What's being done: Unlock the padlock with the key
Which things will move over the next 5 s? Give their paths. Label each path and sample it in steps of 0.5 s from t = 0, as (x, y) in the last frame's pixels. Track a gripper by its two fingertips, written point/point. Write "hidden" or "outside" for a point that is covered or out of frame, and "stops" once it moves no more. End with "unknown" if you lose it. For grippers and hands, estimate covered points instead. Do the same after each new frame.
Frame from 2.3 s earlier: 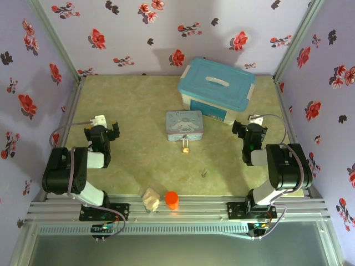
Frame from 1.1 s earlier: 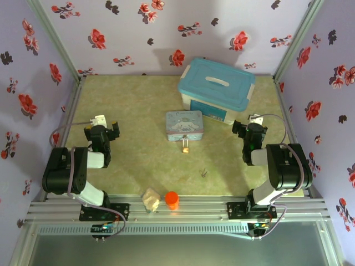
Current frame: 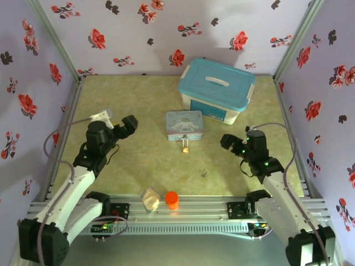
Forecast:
small metal key: (204, 174) hidden hidden hidden hidden hidden hidden (185, 155) (184, 150) (180, 149) (178, 148)
robot's left gripper: (119, 123)/(134, 117) (152, 137)/(169, 137) (162, 140)/(179, 141) (162, 140)/(180, 140) (163, 140)/(180, 140) (165, 141)/(181, 142) (177, 139)/(187, 139) (188, 141)/(193, 143) (184, 144)/(187, 147) (182, 145)/(184, 147) (180, 145)/(180, 145)
robot's right gripper: (225, 138)/(240, 145) (208, 168)/(219, 170) (203, 173)/(209, 173) (202, 173)/(206, 174) (200, 171)/(200, 171) (203, 170)/(203, 170) (199, 160)/(199, 160) (189, 155)/(189, 155) (188, 149)/(188, 149) (182, 150)/(182, 150) (180, 150)/(181, 148)

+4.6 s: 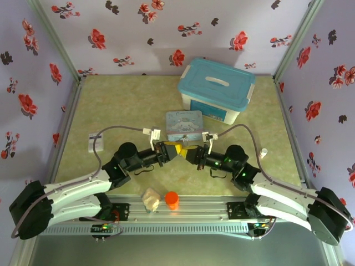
small metal key: (180, 149) (178, 147) (178, 139) (177, 133) (176, 133) (176, 134) (178, 135) (184, 136) (194, 143) (202, 148) (205, 149)
robot's left gripper: (181, 145)/(182, 146) (179, 144)/(179, 144) (176, 133)/(176, 133) (176, 129)/(176, 129) (176, 129)/(176, 129) (176, 129)/(176, 129) (176, 130)/(176, 130) (164, 132)/(175, 128) (171, 144)/(182, 143) (181, 147)/(190, 148) (182, 147)/(189, 148)
robot's right gripper: (181, 150)/(181, 150) (179, 151)/(182, 146) (182, 139)/(184, 136) (180, 135)/(180, 134) (178, 135)/(177, 134) (177, 135)/(177, 135) (178, 136)/(178, 136) (186, 138)/(186, 138) (200, 146)/(200, 146) (204, 149)/(204, 149) (206, 151)/(206, 151)

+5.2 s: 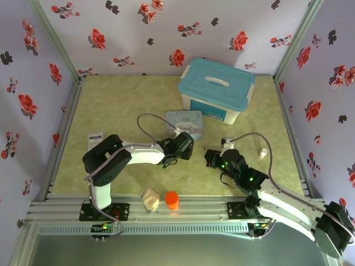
small metal key: (205, 149) (206, 150) (202, 152) (197, 158) (197, 157) (198, 156) (199, 154) (204, 155) stops
robot's left gripper: (182, 148)/(189, 149) (184, 148)/(189, 149) (185, 148)/(189, 149) (185, 150)/(190, 149) (187, 150)/(191, 148) (189, 148)/(192, 146) (190, 145)/(191, 145) (186, 147)/(193, 145) (183, 149)/(190, 148) (185, 147)/(192, 146) (189, 146)/(193, 145)
robot's right gripper: (207, 150)/(207, 150) (207, 151)/(207, 151) (204, 153)/(204, 153) (198, 159)/(198, 159) (199, 158)/(199, 158) (199, 157)/(199, 157) (201, 154)/(201, 154) (206, 156)/(206, 156) stops

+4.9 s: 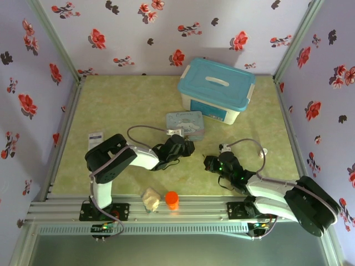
small metal key: (204, 157) (199, 159) (195, 156) (194, 154) (194, 154) (194, 153) (193, 153) (194, 154) (194, 156) (192, 155) (191, 154)
robot's right gripper: (206, 158)/(206, 158) (200, 159)/(200, 159) (196, 157)/(196, 157) (195, 157)/(195, 157) (195, 156)/(195, 156) (195, 155)/(195, 155) (195, 156)/(195, 156) (194, 157)/(194, 157) (195, 159)/(195, 159) (193, 156)/(193, 156) (193, 156)/(193, 156)

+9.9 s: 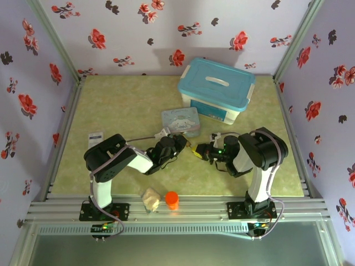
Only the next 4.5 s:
robot's left gripper: (187, 139)/(187, 139) (187, 139)/(187, 138) (188, 140)/(189, 138) (193, 145)/(194, 144) (193, 145)/(194, 144) (191, 146)/(193, 144) (190, 145)/(195, 142) (191, 141)/(193, 140) (195, 143)/(195, 143) (188, 139)/(188, 139)
robot's right gripper: (192, 149)/(192, 149) (192, 149)/(192, 149) (190, 150)/(190, 150) (192, 150)/(192, 150) (195, 147)/(195, 147) (198, 151)/(198, 151) (196, 150)/(196, 150) (192, 151)/(192, 151) (192, 150)/(192, 150) (194, 141)/(198, 143)

